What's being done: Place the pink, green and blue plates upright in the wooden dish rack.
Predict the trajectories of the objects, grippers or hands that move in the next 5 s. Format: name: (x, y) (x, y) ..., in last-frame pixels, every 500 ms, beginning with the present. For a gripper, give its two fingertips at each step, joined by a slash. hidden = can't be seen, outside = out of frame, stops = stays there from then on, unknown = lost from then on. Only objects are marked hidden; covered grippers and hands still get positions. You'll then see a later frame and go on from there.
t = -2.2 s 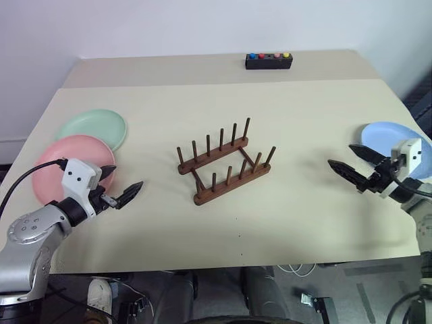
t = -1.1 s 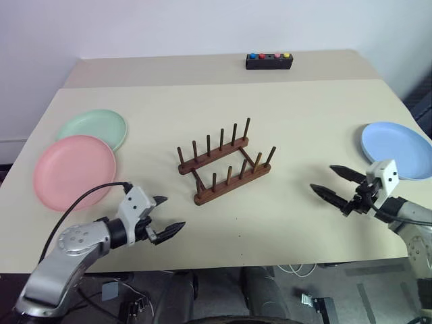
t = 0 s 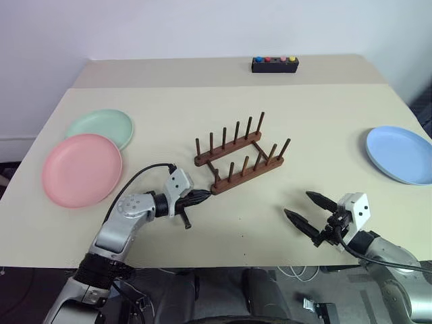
wooden dish rack: (240, 156) (240, 156) (241, 155) (257, 155) (280, 157) (280, 155) (277, 154) (278, 155) (277, 152) (276, 149) (275, 147)
blue plate: (404, 155) (404, 155) (405, 156) (409, 158) (413, 160) (410, 158) (404, 155) stops
left gripper: (210, 192)/(211, 194) (208, 183)/(217, 199) (212, 178)/(222, 196) (228, 178)/(233, 189) (243, 171)/(248, 189) (242, 169)/(246, 191) (233, 188)/(235, 191) (247, 192)/(248, 194) (245, 185)/(246, 188) (243, 179)/(245, 181) (240, 176)/(242, 178)
right gripper: (284, 209)/(306, 192) (279, 209)/(301, 192) (273, 210)/(296, 191) (275, 214)/(299, 196) (283, 218)/(309, 202) (291, 217)/(313, 204) (313, 204)/(317, 202) (312, 184)/(315, 182) (311, 181)/(314, 179) (311, 177)/(314, 175) (311, 176)/(314, 174)

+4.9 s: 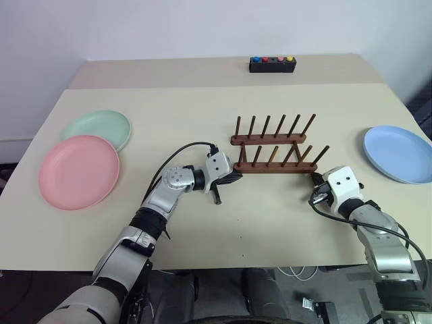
pink plate: (79, 172) (79, 171) (78, 171) (79, 170) (85, 171) (112, 136) (149, 90) (194, 73) (222, 67) (250, 54) (289, 34)
green plate: (96, 134) (95, 133) (95, 132) (94, 131) (91, 130) (87, 126) (89, 131) stops
left gripper: (242, 173)/(243, 176) (177, 171)/(180, 170) (99, 164)/(102, 160) (44, 165)/(48, 159) (55, 172)/(57, 167) (73, 138)/(75, 135) (102, 82)/(106, 80) (145, 57)/(150, 56) (171, 51)/(176, 50) (149, 47)/(167, 45) (106, 43)/(144, 40)
right gripper: (311, 174)/(314, 172) (285, 185)/(290, 173) (253, 196)/(261, 173) (232, 202)/(242, 172) (237, 204)/(248, 174) (236, 187)/(249, 155) (232, 161)/(247, 123) (223, 137)/(234, 104) (220, 131)/(221, 116) (235, 110)/(235, 104) (259, 82)/(264, 77)

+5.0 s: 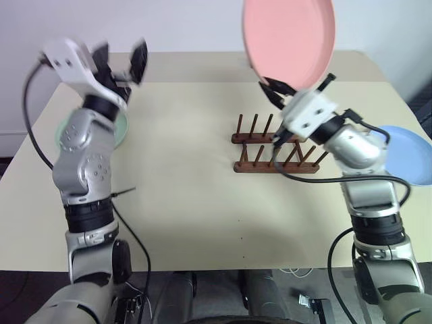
pink plate: (289, 34) (316, 80) (327, 97) (325, 98) (326, 108) (327, 121) stops
green plate: (92, 132) (92, 132) (92, 132) (92, 132) (92, 132) (92, 132) (92, 132) (92, 131) (94, 130) (105, 116) (154, 80)
left gripper: (106, 43)/(144, 40) (185, 150)/(204, 170) (201, 165)/(218, 187) (205, 168)/(221, 191) (206, 170)/(222, 193) (205, 169)/(221, 192) (183, 156)/(202, 172) (91, 126)/(114, 119) (57, 143)/(70, 135) (74, 126)/(78, 123) (109, 75)/(113, 73)
right gripper: (259, 82)/(264, 77) (312, 102)/(323, 98) (327, 104)/(338, 102) (328, 103)/(339, 102) (330, 104)/(346, 103) (335, 101)/(358, 99) (334, 98)/(356, 85) (247, 142)/(263, 109) (229, 157)/(240, 126) (229, 157)/(240, 126) (229, 145)/(239, 114)

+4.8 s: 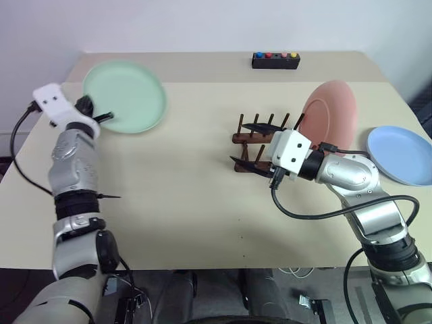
green plate: (125, 97) (197, 55) (239, 55) (240, 58) (259, 44) (276, 69) (286, 87) (291, 94) (293, 107) (293, 121) (292, 124)
left gripper: (85, 97)/(88, 96) (145, 42)/(151, 40) (186, 31)/(193, 29) (175, 31)/(201, 28) (117, 63)/(153, 62) (168, 124)/(193, 136) (201, 153)/(220, 173) (206, 156)/(224, 177) (208, 158)/(226, 179) stops
right gripper: (229, 156)/(240, 125) (229, 128)/(238, 97) (233, 119)/(235, 99) (234, 116)/(233, 105) (244, 93)/(251, 87) (266, 97)/(278, 92) (280, 101)/(295, 98) (287, 101)/(302, 100) (285, 102)/(308, 99) (281, 103)/(310, 97) (281, 107)/(310, 90)

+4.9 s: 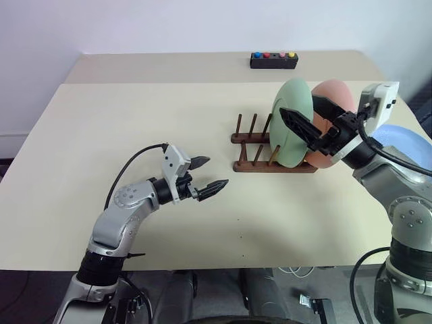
blue plate: (404, 154) (404, 154) (404, 154) (404, 154) (409, 150) (421, 95) (385, 9) (288, 43) (252, 86) (253, 107) (254, 123)
left gripper: (211, 159)/(229, 180) (213, 159)/(232, 182) (218, 164)/(235, 188) (223, 168)/(238, 194) (224, 169)/(239, 196) (219, 162)/(236, 187) (206, 146)/(224, 168) (198, 147)/(216, 169) (197, 151)/(215, 173) stops
right gripper: (279, 108)/(307, 94) (288, 102)/(321, 77) (321, 136)/(347, 115) (355, 169)/(374, 153) (377, 178)/(386, 167) (395, 123)/(400, 117) (362, 32)/(375, 26) (275, 64)/(289, 58) (249, 104)/(261, 101) (250, 110)/(263, 107) (252, 113)/(267, 109)

